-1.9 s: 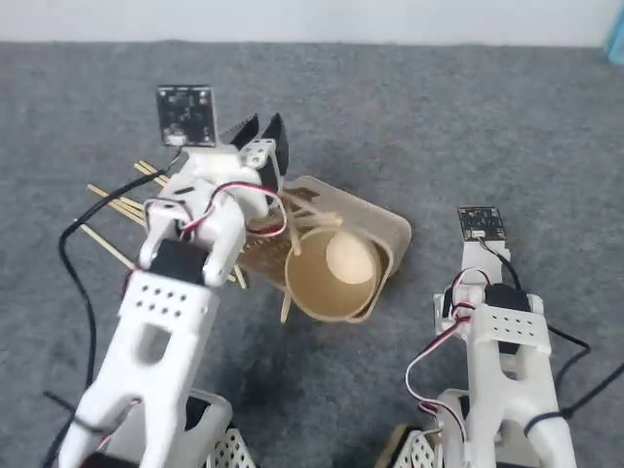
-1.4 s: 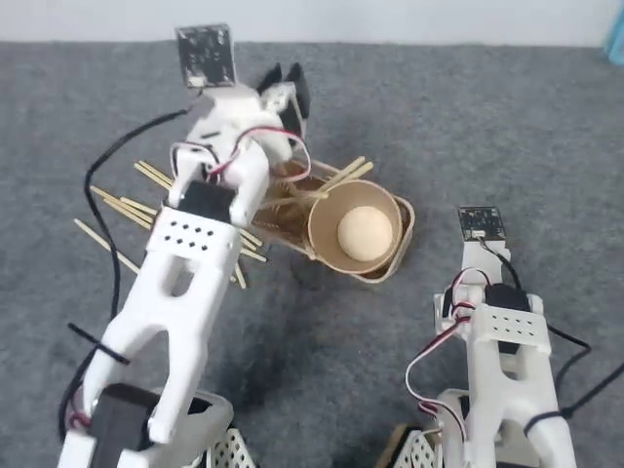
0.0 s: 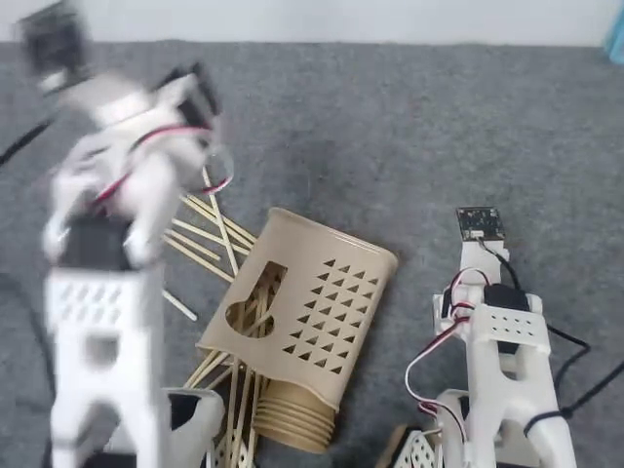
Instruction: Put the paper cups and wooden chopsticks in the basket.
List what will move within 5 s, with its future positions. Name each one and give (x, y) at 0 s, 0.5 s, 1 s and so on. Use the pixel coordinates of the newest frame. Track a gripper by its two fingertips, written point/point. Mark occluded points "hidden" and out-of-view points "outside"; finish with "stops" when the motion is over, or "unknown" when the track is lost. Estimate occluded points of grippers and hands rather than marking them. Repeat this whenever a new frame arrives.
beige plastic basket: (300, 306) (300, 306) (300, 306) (300, 306) (300, 306) (300, 297) (300, 253) (308, 225) (308, 223) (309, 218) (311, 196)
stack of brown paper cups: (303, 388) (303, 388) (303, 388) (303, 388) (303, 388) (305, 376) (316, 314) (324, 281) (324, 280) (326, 272) (333, 246)
wooden chopstick: (235, 380) (235, 380) (235, 380) (235, 380) (235, 380) (233, 379) (225, 370) (225, 364) (225, 364) (223, 364) (215, 367)
wooden chopstick: (228, 339) (228, 339) (228, 339) (227, 340) (225, 341) (224, 340) (222, 332) (221, 327) stops
wooden chopstick: (234, 346) (234, 346) (234, 346) (233, 346) (231, 346) (228, 345) (220, 342) stops
wooden chopstick: (247, 380) (247, 380) (247, 380) (247, 380) (247, 380) (245, 379) (237, 372) (237, 366) stops
wooden chopstick: (257, 382) (257, 382) (257, 382) (257, 382) (257, 382) (255, 381) (243, 377) stops
wooden chopstick: (267, 369) (267, 369) (267, 369) (267, 369) (267, 369) (267, 365) (267, 349) (270, 342) (270, 342) (271, 342) (276, 342)
left gripper: (179, 68)/(199, 64) (41, 177)/(49, 174) outside outside outside outside outside outside outside outside outside
right gripper: (470, 327)/(460, 327) (458, 330)/(449, 334) (387, 409)/(370, 417) (342, 442)/(325, 454) (313, 443)/(301, 459) (300, 428)/(291, 446) (315, 352)/(309, 367) (325, 310)/(319, 324) (333, 301)/(323, 318) (355, 292)/(329, 325) (384, 242)/(344, 281)

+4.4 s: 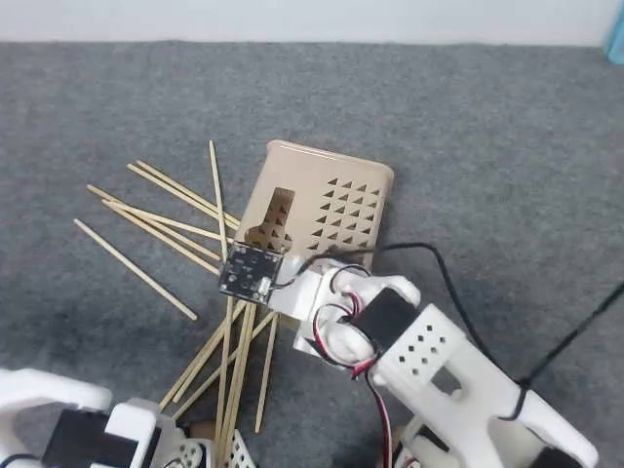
beige plastic basket: (309, 222) (311, 200) (313, 179) (311, 167) (292, 162) (295, 159) (330, 158) (343, 149) stops
stack of brown paper cups: (325, 277) (332, 251) (339, 227) (344, 210) (329, 194) (335, 174) (370, 147) (384, 122) (384, 109) stops
wooden chopstick: (225, 364) (217, 366) (210, 369) stops
wooden chopstick: (199, 200) (199, 200) (199, 200) (198, 199) (192, 195) stops
right gripper: (349, 302)/(326, 333) (378, 252)/(341, 290) (402, 208)/(355, 252) (404, 191)/(363, 232) (379, 184)/(354, 205) (381, 170)/(365, 177) (419, 145)/(401, 149) (432, 127)/(410, 126) (452, 121)/(420, 118) (492, 139)/(457, 135) (509, 235)/(484, 229)

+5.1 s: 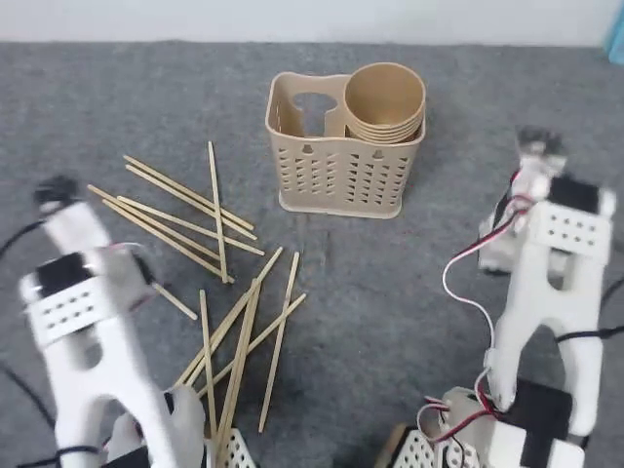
wooden chopstick: (210, 369) (213, 369) (214, 369) (216, 369) (216, 359) (216, 279) (172, 78) (271, 20) (296, 44) (321, 68) (346, 92)
left gripper: (109, 289)/(138, 277) (190, 296)/(230, 286) (194, 303)/(227, 298) (201, 306)/(219, 304) (196, 278)/(206, 276) (172, 191)/(183, 185) (86, 23)/(103, 15) (240, 0)/(257, 0) (233, 39)/(260, 41) (226, 79)/(262, 82) (218, 118)/(264, 123)
right gripper: (511, 255)/(487, 250) (487, 306)/(474, 303) stops

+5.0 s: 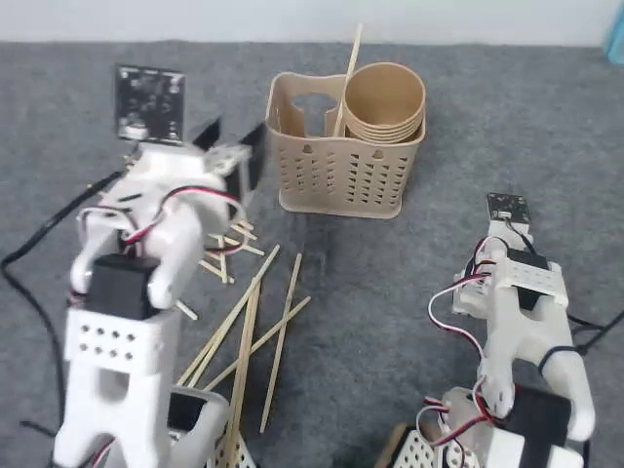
wooden chopstick: (222, 324) (222, 324) (223, 324) (224, 325) (241, 324) (226, 252) (188, 180) (253, 117) (317, 54) (325, 79) (335, 90)
wooden chopstick: (215, 347) (215, 347) (211, 351) (194, 369) stops
wooden chopstick: (240, 370) (240, 370) (240, 370) (240, 370) (261, 375) stops
wooden chopstick: (245, 371) (245, 371) (245, 371) (245, 371) (271, 371) stops
wooden chopstick: (243, 358) (243, 358) (243, 358) (243, 358) (293, 440) stops
left gripper: (218, 118)/(264, 123) (234, 204)/(271, 210) (248, 272)/(276, 278) (261, 270)/(274, 273) (248, 261)/(258, 263) (216, 179)/(232, 177) (144, 151)/(162, 150) (225, 76)/(241, 75) (306, 0)/(320, 0) (306, 40)/(350, 48) (230, 49)/(288, 53)

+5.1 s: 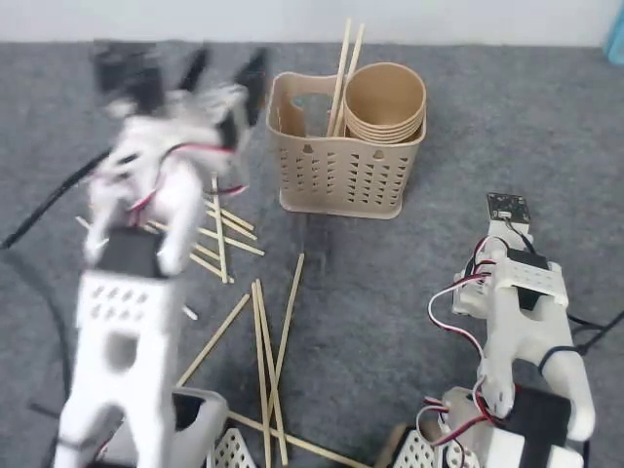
wooden chopstick: (190, 371) (190, 371) (190, 371) (192, 372) (196, 364) (175, 314) hidden (268, 2) (280, 17) (293, 71) (310, 114)
left gripper: (205, 47)/(263, 49) (197, 235)/(231, 240) (208, 307)/(236, 315) (229, 315)/(250, 324) (226, 301)/(235, 305) (184, 252)/(194, 255) (148, 193)/(160, 196) (175, 55)/(192, 56) (222, 0)/(239, 0) (260, 29)/(274, 27) (288, 76)/(313, 74)

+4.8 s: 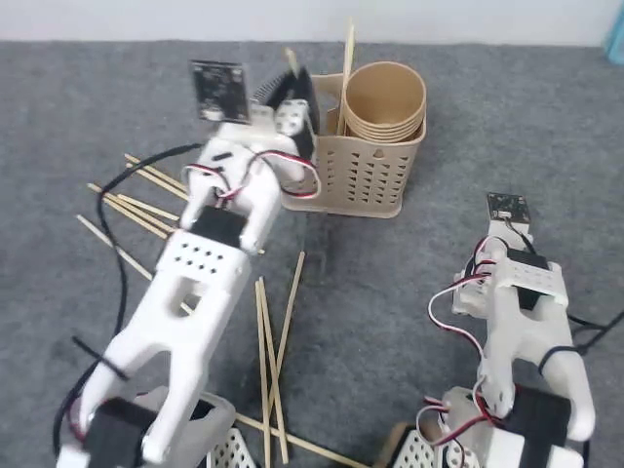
wooden chopstick: (345, 90) (339, 90) (310, 99) (297, 103) stops
wooden chopstick: (343, 89) (334, 89) (306, 99) (293, 104) stops
wooden chopstick: (308, 111) (312, 120) (298, 130) (291, 134) stops
wooden chopstick: hidden hidden (218, 212) (218, 212) (218, 212) (218, 212) (218, 212) (218, 212) (219, 210) (208, 185) (196, 191)
left gripper: (292, 70)/(304, 67) (282, 86)/(332, 88) (191, 85)/(230, 84) (161, 114)/(188, 107) (179, 137)/(208, 129) (197, 148)/(229, 142) (202, 156)/(242, 149) (203, 166)/(246, 161) (208, 163)/(217, 161) (192, 126)/(202, 124) (178, 121)/(189, 119)

